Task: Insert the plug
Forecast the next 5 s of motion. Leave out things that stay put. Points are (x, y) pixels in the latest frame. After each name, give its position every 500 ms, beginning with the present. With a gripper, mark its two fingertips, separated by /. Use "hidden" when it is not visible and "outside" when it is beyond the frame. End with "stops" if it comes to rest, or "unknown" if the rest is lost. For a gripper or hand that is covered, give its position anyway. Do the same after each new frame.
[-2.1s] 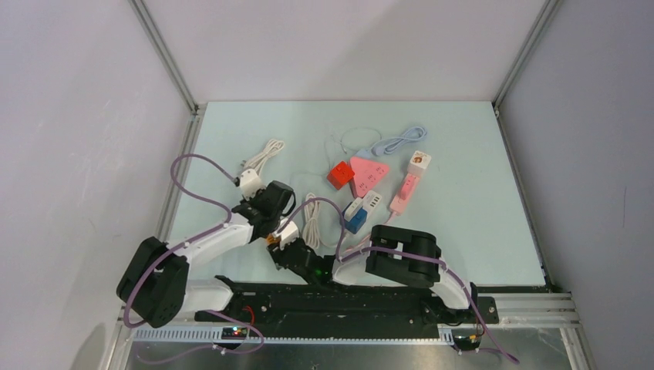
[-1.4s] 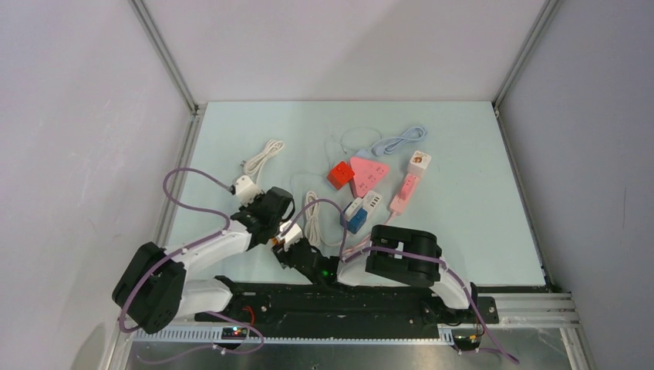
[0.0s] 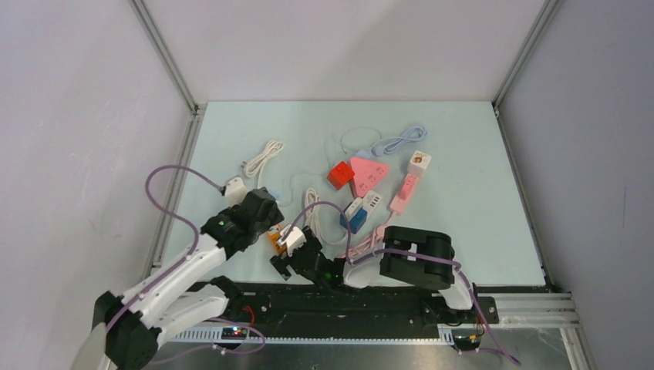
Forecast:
robot's left gripper: (249, 227)/(274, 212) (225, 212)/(247, 194) (240, 223)/(247, 216) (235, 232)/(240, 223) (236, 228)/(241, 217) (239, 230)/(244, 218) (245, 227)/(250, 216) (252, 225)/(257, 215) (257, 224)/(259, 218) (254, 224)/(257, 219) (239, 210)/(244, 201)
robot's right gripper: (277, 257)/(298, 237) (284, 254)/(305, 234) (268, 212)/(287, 200) (268, 227)/(283, 216) (257, 220)/(273, 209) (264, 216)/(273, 211) (261, 213)/(275, 207) (266, 211)/(270, 209) (267, 212)/(271, 210) (265, 213)/(271, 210) (255, 204)/(277, 192)

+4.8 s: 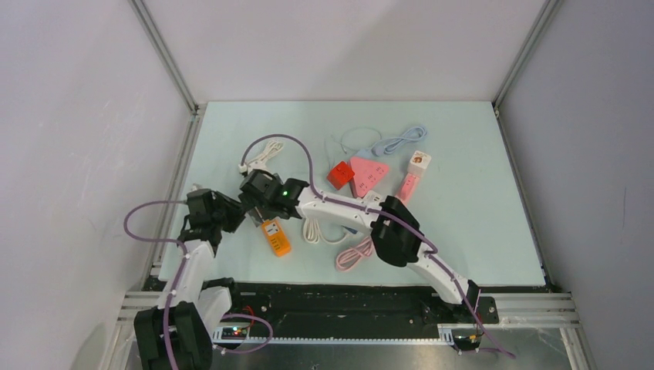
light blue plug: hidden (270, 196) (270, 196) (271, 196) (279, 194) (284, 193) (289, 191) (294, 190) (300, 188) (305, 187) (310, 185)
robot's left gripper: (244, 215)/(249, 206) (231, 211)/(240, 198) (227, 207)/(239, 192) (212, 199)/(231, 179) (199, 203)/(221, 184) (239, 194)/(263, 191) (281, 196)/(309, 201) (292, 193)/(318, 197) (300, 202)/(317, 204) (305, 202)/(313, 203) (295, 210)/(303, 210)
robot's right gripper: (259, 216)/(279, 203) (278, 166)/(300, 163) (287, 181)/(304, 178) (289, 184)/(295, 183) (289, 177)/(289, 177) (291, 163)/(291, 163) (296, 171)/(296, 171) (299, 174)/(299, 174) (297, 175)/(297, 175) (296, 177)/(296, 177) (289, 185)/(315, 187)

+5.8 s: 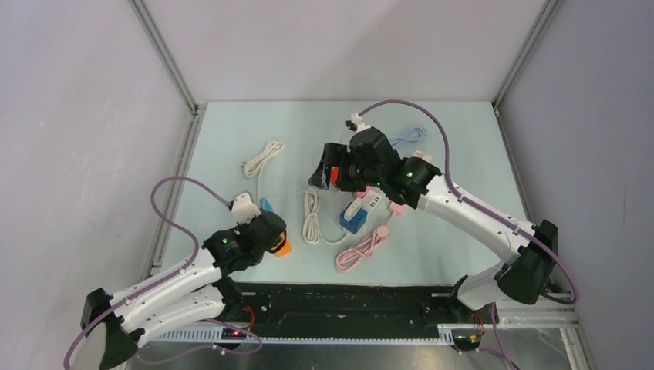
robot's left gripper: (268, 233)/(275, 229) (263, 226)/(270, 222) (280, 206)/(288, 204) (316, 157)/(324, 157) (363, 149)/(370, 152) (378, 167)/(384, 171) (373, 165)/(378, 169) stops
robot's right gripper: (311, 180)/(335, 182) (313, 179)/(336, 181) (334, 176)/(355, 179) (363, 168)/(370, 170) (398, 167)/(405, 171) (416, 172)/(423, 176) stops

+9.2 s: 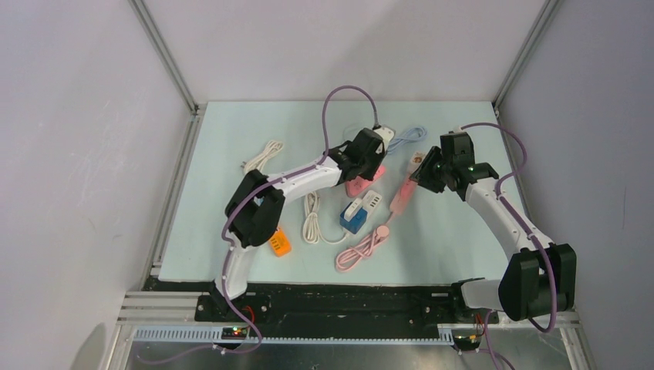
robot's left gripper: (367, 167)/(373, 171) (366, 170)/(372, 174) (366, 173)/(372, 177) (364, 175)/(369, 180) (365, 174)/(370, 179) (365, 174)/(370, 179) (365, 174)/(370, 179) (359, 174)/(369, 184) (355, 172)/(370, 186) (358, 175)/(365, 181) (352, 179)/(352, 179)
robot's right gripper: (412, 177)/(419, 182) (412, 178)/(419, 183) (412, 178)/(418, 183) (411, 177)/(418, 182) (412, 176)/(419, 181) (414, 175)/(421, 179) (414, 174)/(421, 179) (414, 173)/(421, 179) (414, 172)/(422, 178) (401, 175)/(411, 183) (371, 178)/(383, 187)

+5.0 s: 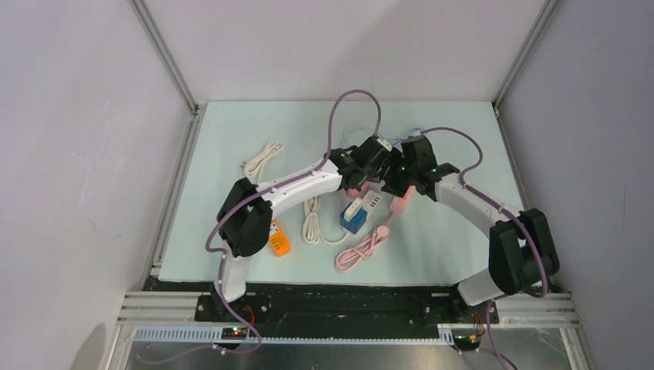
light blue plug: hidden (370, 180) (367, 177) (365, 172) hidden hidden (360, 164) stops
pink triangular power strip: (359, 177) (359, 177) (358, 176) (354, 171) (353, 168) (351, 166) stops
robot's left gripper: (351, 178)/(351, 178) (347, 174)/(347, 174) (344, 176)/(344, 176) (343, 174)/(343, 174) (341, 175)/(341, 175) (332, 155)/(347, 163) (324, 148)/(337, 150) (327, 149)/(336, 150) (326, 149)/(335, 149) stops
robot's right gripper: (369, 178)/(382, 187) (364, 174)/(376, 184) (366, 171)/(371, 177) (361, 166)/(366, 171) (358, 162)/(363, 168) (357, 162)/(366, 170) (356, 162)/(363, 168) (357, 163)/(363, 168) (353, 162)/(359, 167) (353, 162)/(359, 167) (348, 157)/(362, 168)

